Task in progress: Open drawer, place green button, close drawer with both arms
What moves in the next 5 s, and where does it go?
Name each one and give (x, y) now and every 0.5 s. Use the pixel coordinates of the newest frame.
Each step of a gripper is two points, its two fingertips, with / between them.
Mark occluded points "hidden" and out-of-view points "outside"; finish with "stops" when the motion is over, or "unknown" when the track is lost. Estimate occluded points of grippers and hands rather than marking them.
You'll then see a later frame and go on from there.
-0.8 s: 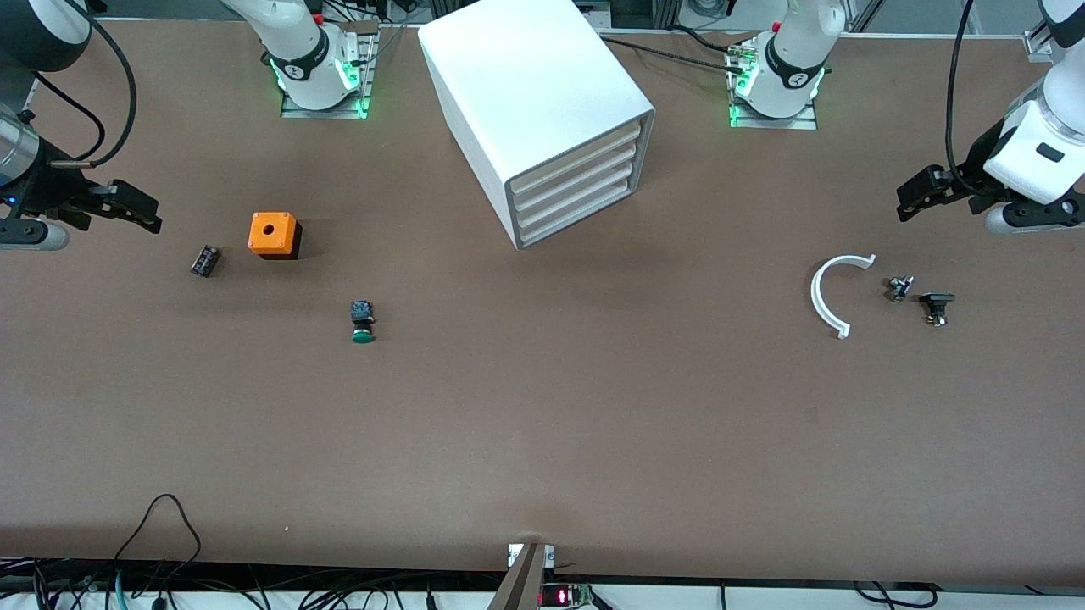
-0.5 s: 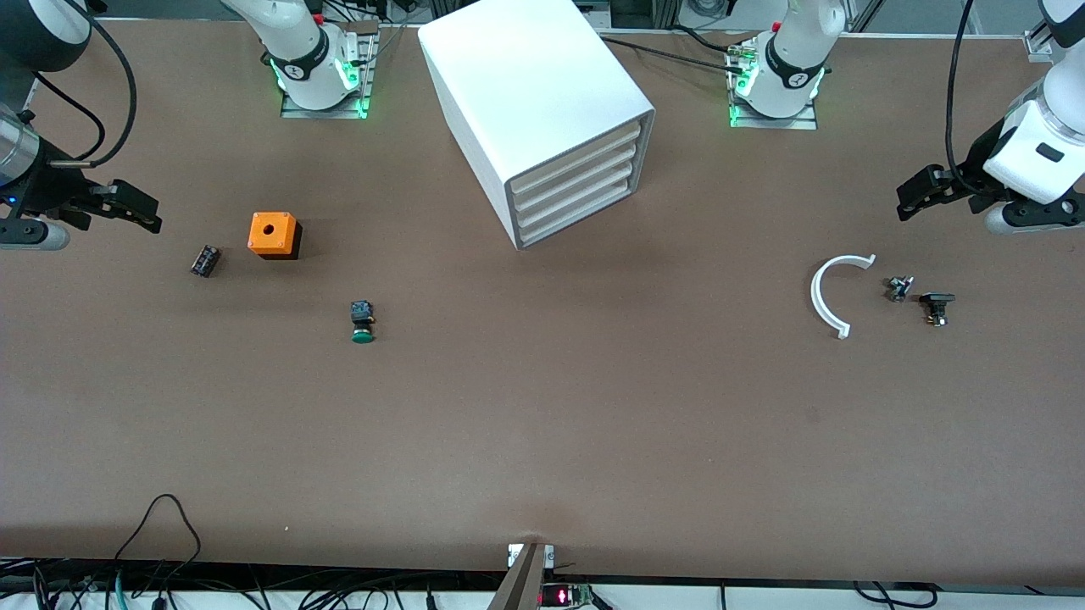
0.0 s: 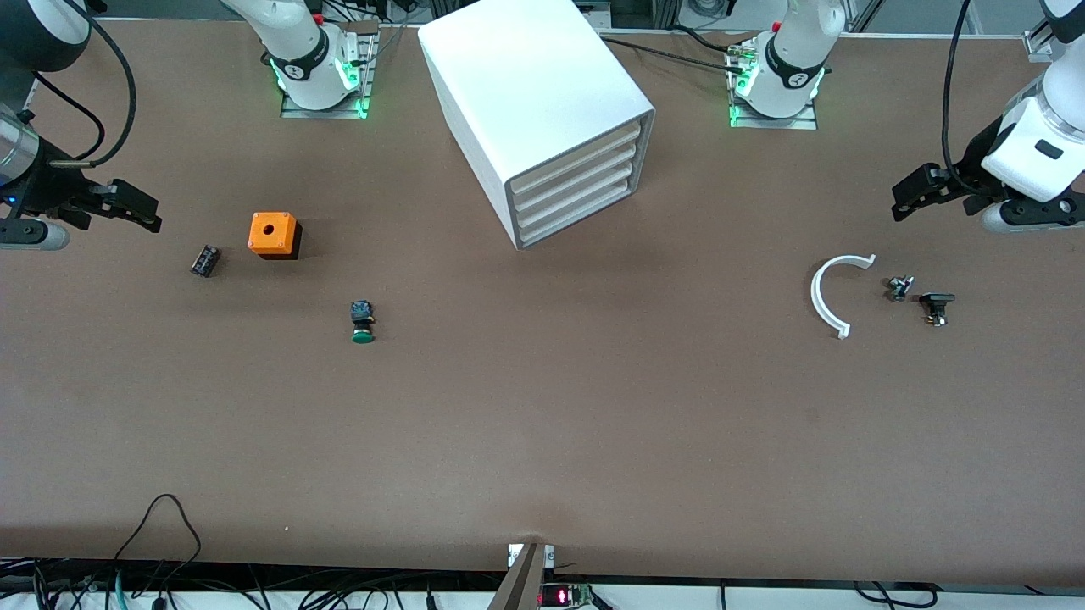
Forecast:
green push button: (361, 320) (361, 320) (361, 320) (361, 320) (361, 320) (361, 320) (361, 320) (361, 320) (404, 309) (479, 289) (553, 270)
white drawer: (556, 173) (556, 173) (556, 173) (556, 173) (557, 174) (567, 186) (577, 199) (590, 215) (595, 222) stops
robot's left gripper: (897, 215)/(963, 210) (868, 237)/(928, 233) (776, 251)/(818, 250) (647, 240)/(670, 243) (584, 211)/(608, 219) (566, 195)/(589, 204) (574, 207)/(581, 210) (615, 253)/(622, 256) (714, 300)/(744, 316) (863, 249)/(915, 274) (913, 213)/(980, 236)
robot's right gripper: (91, 224)/(155, 227) (90, 225)/(155, 228) (111, 252)/(173, 254) (205, 305)/(259, 301) (282, 324)/(330, 318) (328, 322)/(372, 317) (342, 318)/(383, 314) (350, 318)/(377, 315) (361, 328)/(380, 325) (416, 338)/(435, 326) (537, 291)/(542, 271)

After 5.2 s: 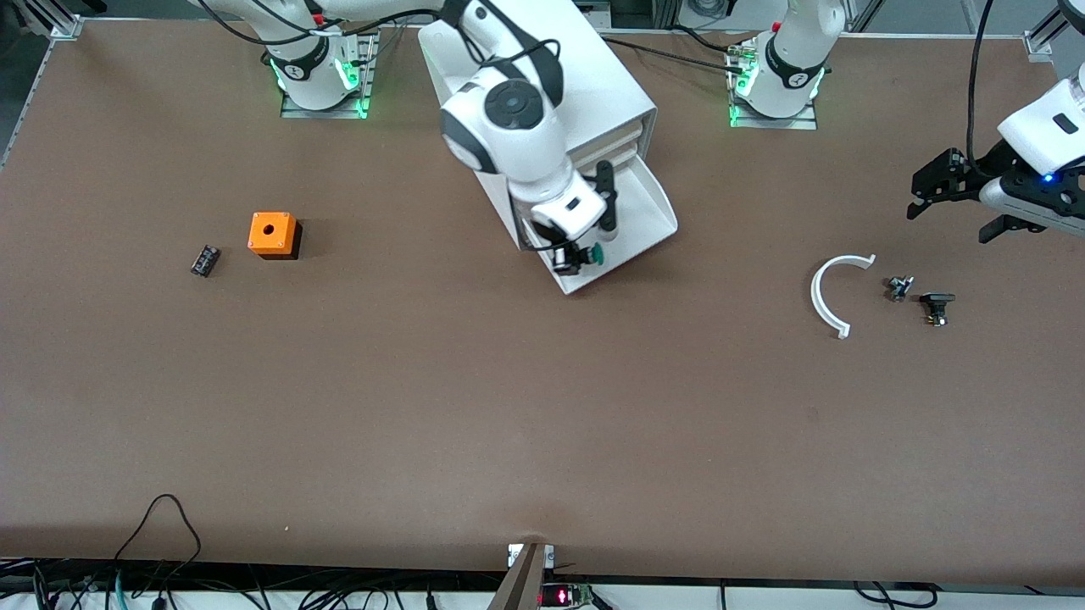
green push button: (583, 256) (597, 226) (597, 225) (597, 225) (597, 225) (597, 225) (597, 225) (597, 225) hidden hidden hidden
white drawer: (595, 222) (595, 222) (595, 222) (595, 222) (595, 222) (595, 222) (595, 222) (589, 215) (572, 192) (556, 173) (556, 173)
robot's left gripper: (912, 215)/(978, 237) (911, 216)/(979, 237) (913, 217)/(981, 238) (915, 218)/(983, 239) (903, 227)/(968, 248) (826, 282)/(881, 294) (686, 327)/(733, 326) (623, 309)/(666, 302) (578, 250)/(619, 242) (564, 225)/(603, 213) (666, 297)/(711, 290)
robot's right gripper: (568, 276)/(568, 257) (594, 243)/(588, 226) (588, 243)/(580, 227) (596, 237)/(587, 218) (598, 253)/(587, 212) (532, 287)/(536, 239) (403, 321)/(446, 280) (284, 288)/(352, 285) (97, 275)/(159, 292) (86, 248)/(146, 260) (87, 230)/(150, 233)

